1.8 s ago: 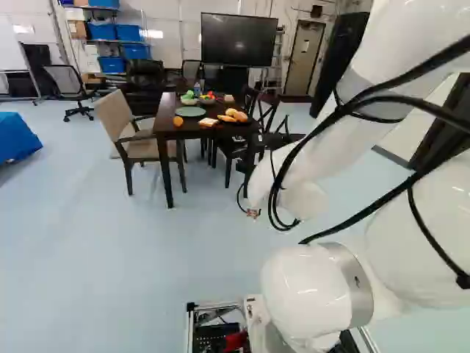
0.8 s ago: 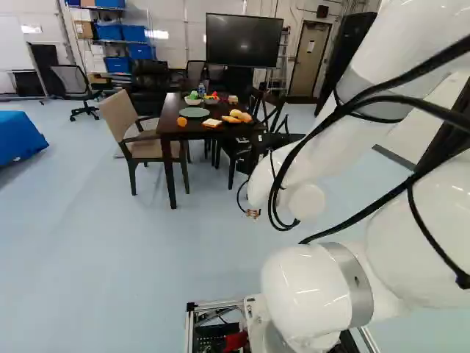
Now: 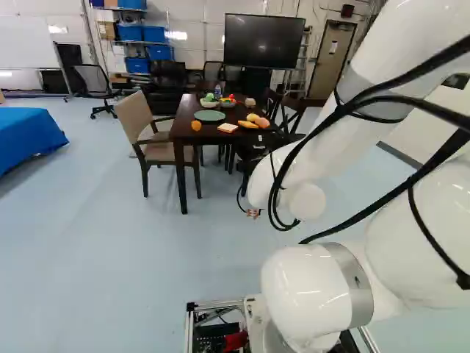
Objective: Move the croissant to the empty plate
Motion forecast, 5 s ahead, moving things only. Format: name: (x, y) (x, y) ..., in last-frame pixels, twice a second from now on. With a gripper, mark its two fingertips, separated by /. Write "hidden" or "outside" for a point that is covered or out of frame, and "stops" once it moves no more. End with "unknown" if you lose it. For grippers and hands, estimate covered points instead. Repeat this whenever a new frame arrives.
golden croissant: (196, 126) (213, 129) (221, 133) (229, 138) (235, 143) (237, 149) (239, 154) stops
robot's right gripper: (243, 162)/(274, 162) (243, 162)/(274, 162) (243, 162)/(274, 162) (243, 162)/(274, 162) (243, 162)/(274, 162) (243, 162)/(274, 162) (243, 162)/(274, 162) (243, 162)/(274, 161) (240, 155)/(270, 155) (235, 149)/(264, 149) (234, 144)/(263, 144)

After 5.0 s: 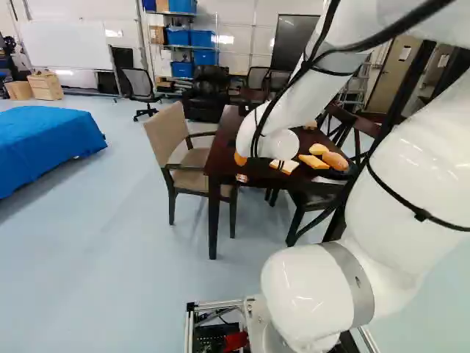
robot's right gripper: (234, 144)/(263, 144) (232, 144)/(260, 145) (231, 147)/(259, 147) (230, 149)/(257, 149) (227, 151)/(254, 151) (224, 149)/(253, 151) (223, 146)/(251, 150) (224, 146)/(252, 150) (228, 149)/(254, 154) (229, 154)/(255, 158) (230, 155)/(253, 159)

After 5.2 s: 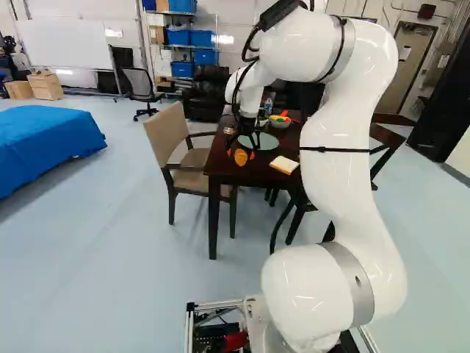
golden croissant: (240, 157) (240, 157) (240, 157) (240, 154) (242, 149) (249, 140) (252, 135) (253, 132) (253, 129) (258, 132) (256, 135)
robot's right gripper: (231, 156)/(253, 159) (233, 157)/(249, 160) (234, 157)/(249, 160) (234, 157)/(249, 160) (234, 148)/(248, 151) (243, 139)/(257, 142) (245, 134)/(259, 136) (247, 131)/(260, 133) (248, 129)/(261, 131) (252, 131)/(265, 133) (252, 137)/(264, 139)

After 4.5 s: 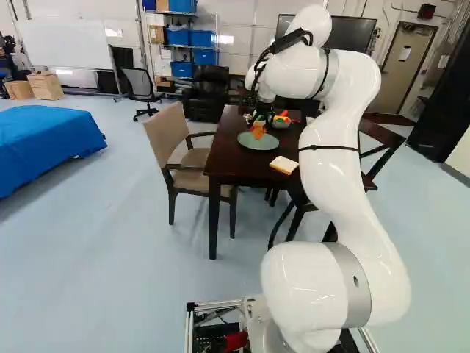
golden croissant: (258, 132) (256, 135) (255, 139) (254, 141) (254, 141) (254, 141) (254, 141) (254, 141) (254, 141) (253, 139) (252, 135)
robot's right gripper: (252, 131)/(265, 133) (252, 137)/(264, 139) (250, 137)/(266, 140) (247, 134)/(270, 138) (249, 130)/(272, 134) (251, 125)/(275, 130) (253, 124)/(279, 129) (255, 129)/(282, 134) stops

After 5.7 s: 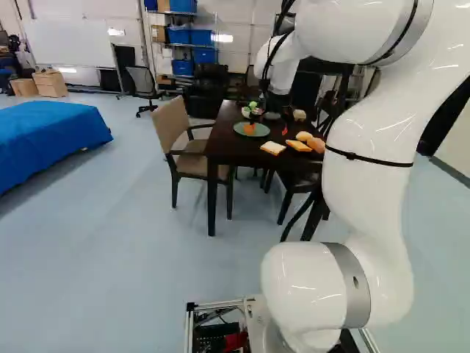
robot's right gripper: (255, 130)/(283, 135) (255, 130)/(283, 135) (255, 131)/(282, 136) (253, 133)/(280, 138) (250, 136)/(277, 141) (247, 141)/(274, 145) (244, 147)/(272, 150) (243, 153)/(272, 154) (242, 157)/(273, 158) (243, 161)/(274, 161) (243, 162)/(274, 162)

